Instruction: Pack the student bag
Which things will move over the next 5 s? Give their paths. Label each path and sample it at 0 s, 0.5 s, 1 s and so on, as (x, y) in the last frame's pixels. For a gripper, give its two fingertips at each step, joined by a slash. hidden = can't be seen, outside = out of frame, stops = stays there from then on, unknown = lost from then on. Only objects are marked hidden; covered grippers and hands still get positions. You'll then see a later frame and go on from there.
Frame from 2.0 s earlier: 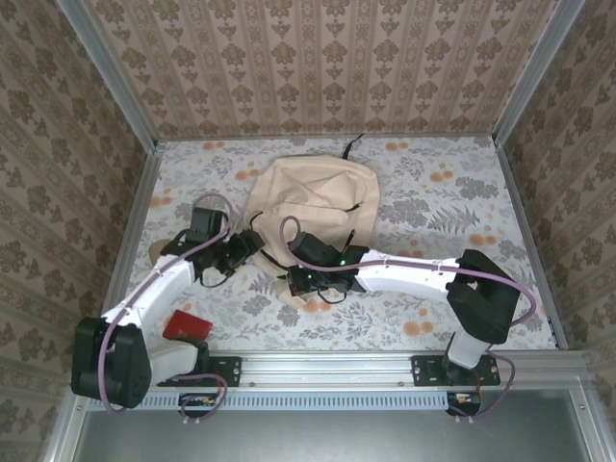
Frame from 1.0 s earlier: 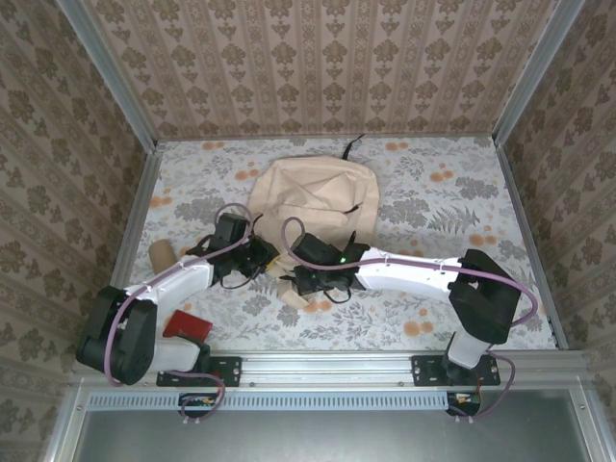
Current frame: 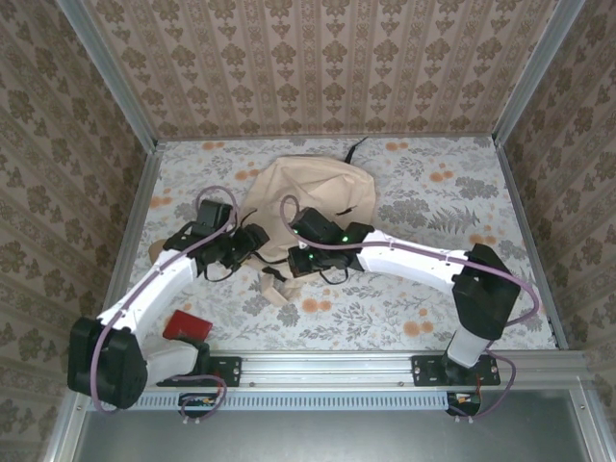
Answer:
beige backpack: (309, 220) (299, 217) (299, 218) (299, 218) (300, 219) (300, 220) (299, 220) (295, 219) stops
robot's left gripper: (250, 255)/(265, 241) (248, 264)/(261, 244) (257, 261)/(265, 242) (261, 258)/(262, 256) (265, 262)/(265, 261) (264, 261)/(264, 260) (270, 252)/(270, 251) (251, 249)/(251, 249) (247, 255)/(248, 255) (248, 256)/(249, 255) (242, 253)/(243, 252)
robot's right gripper: (293, 264)/(293, 264) (266, 257)/(267, 257) (276, 270)/(277, 270) (294, 270)/(294, 269) (312, 263)/(313, 263) (310, 263)/(310, 263) (315, 263)/(316, 263) (268, 277)/(269, 277) (287, 276)/(287, 276) (293, 268)/(294, 267) (313, 243)/(337, 247)

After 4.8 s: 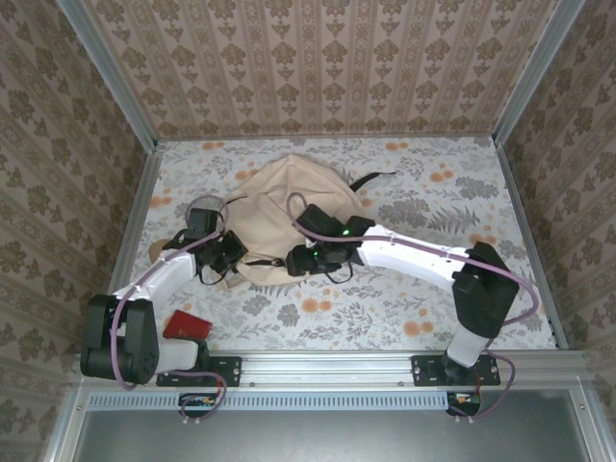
beige backpack: (292, 220) (292, 220) (298, 220) (324, 217) stops
robot's left gripper: (243, 253)/(244, 253) (245, 253)/(246, 252) (250, 250)/(251, 249) (263, 243)/(271, 238) (263, 265)/(279, 250) (283, 262)/(290, 251) (284, 264)/(286, 260) stops
robot's right gripper: (294, 268)/(312, 266) (340, 221)/(365, 230) (357, 210)/(357, 210) (391, 219)/(396, 223) (394, 222)/(411, 233) (341, 269)/(350, 273) (319, 279)/(324, 280) (319, 273)/(327, 273) (307, 273)/(321, 269) (305, 276)/(310, 274) (292, 279)/(293, 279)

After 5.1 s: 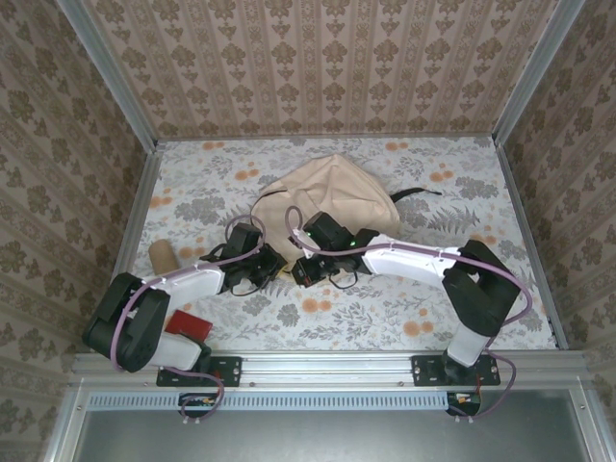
beige backpack: (324, 218) (324, 218) (324, 218) (323, 220) (322, 221) (322, 221) (322, 221) (322, 222) (331, 227) (353, 236) (361, 240)
robot's left gripper: (284, 266)/(284, 265) (284, 268)/(285, 267) (284, 267)/(284, 266) (271, 273)/(278, 265) (273, 281)/(285, 269) (281, 280)/(289, 272) (284, 277)/(285, 277) (282, 282)/(282, 281) (279, 271)/(293, 261) (289, 247)/(307, 238) (302, 222)/(320, 214)
robot's right gripper: (294, 278)/(295, 278) (328, 264)/(329, 263) (340, 254)/(341, 254) (329, 264)/(330, 264) (310, 270)/(313, 269) (308, 268)/(322, 264) (321, 261)/(322, 261) (340, 254)/(341, 254) (359, 255)/(360, 255) (421, 253)/(421, 253) (412, 222)/(434, 228)

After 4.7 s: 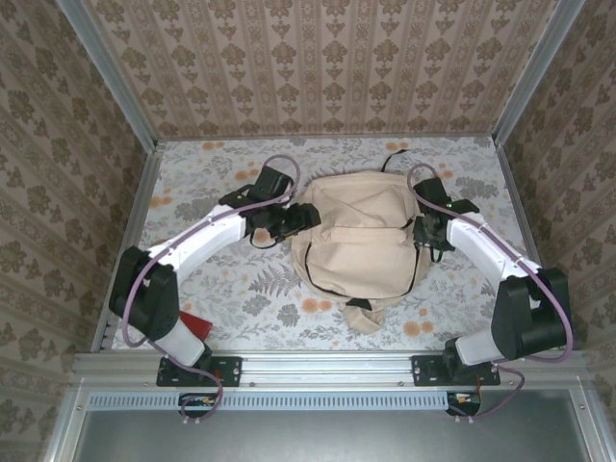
robot's left gripper: (297, 232)/(316, 224) (311, 217)/(327, 211) (329, 225)/(338, 222) (331, 228)/(338, 226) (331, 229)/(339, 226) (331, 230)/(338, 227) (325, 221)/(337, 217) (357, 222)/(367, 220) (360, 221)/(368, 219) (360, 221)/(360, 221) (319, 220)/(319, 220)
robot's right gripper: (426, 239)/(436, 241) (403, 216)/(424, 224) (401, 221)/(412, 227) (404, 222)/(405, 223) (392, 222)/(393, 222) (366, 224)/(367, 225) (376, 211)/(396, 216) (397, 224)/(417, 233) (391, 228)/(408, 238) (395, 234)/(404, 239) (400, 236)/(408, 240)

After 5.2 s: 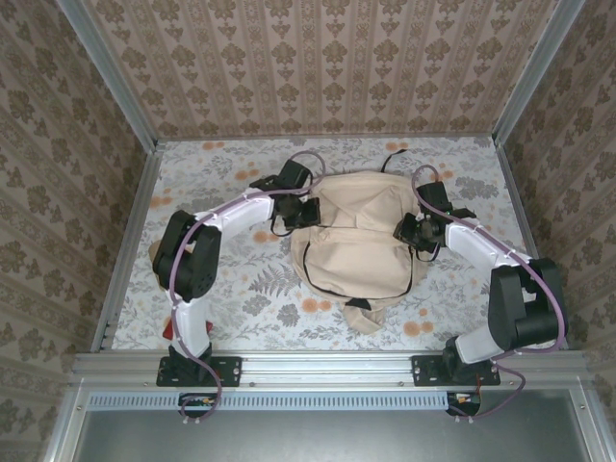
tan glasses case: (165, 265) (165, 265) (165, 265) (165, 265) (167, 262) (191, 255) (259, 238) (332, 217) (355, 220) (377, 223) (394, 232)
robot's left gripper: (315, 222)/(315, 222) (280, 218)/(301, 213) (185, 254)/(215, 236) (150, 281)/(174, 255) (164, 280)/(183, 260) (191, 268)/(205, 256) (276, 233)/(294, 232) (318, 237)/(333, 243) (327, 240)/(340, 249) (309, 224)/(331, 231) (322, 208)/(331, 207)
robot's right gripper: (400, 235)/(408, 240) (394, 227)/(417, 239) (374, 232)/(406, 240) (364, 231)/(396, 238) (362, 232)/(394, 238) (362, 232)/(393, 239) (357, 224)/(385, 233) (348, 208)/(366, 218) (342, 210)/(350, 217) (371, 207)/(379, 212) (401, 219)/(410, 226)

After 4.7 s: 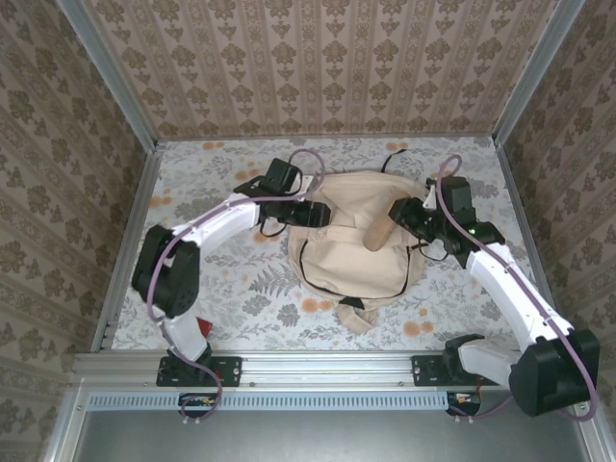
beige backpack: (357, 240) (356, 240) (348, 242) (325, 246) stops
tan glasses case: (386, 224) (397, 235) (397, 236) (397, 235) (397, 238) (391, 239) (370, 235) (352, 226) (348, 216) (334, 221) (333, 225)
robot's left gripper: (308, 218)/(327, 220) (318, 211)/(326, 210) (296, 225)/(303, 224) (280, 230)/(295, 228) (303, 232)/(320, 228) (319, 226)/(321, 225) (318, 212)/(318, 212) (321, 211)/(321, 211) (316, 210)/(316, 210) stops
robot's right gripper: (390, 211)/(399, 217) (401, 223)/(410, 229) (401, 223)/(410, 229) (401, 224)/(410, 230) (401, 228)/(409, 234) (399, 228)/(407, 235) (374, 223)/(381, 229) (354, 220)/(360, 225) (358, 206)/(363, 214) (338, 211)/(345, 222) (350, 222)/(370, 239)

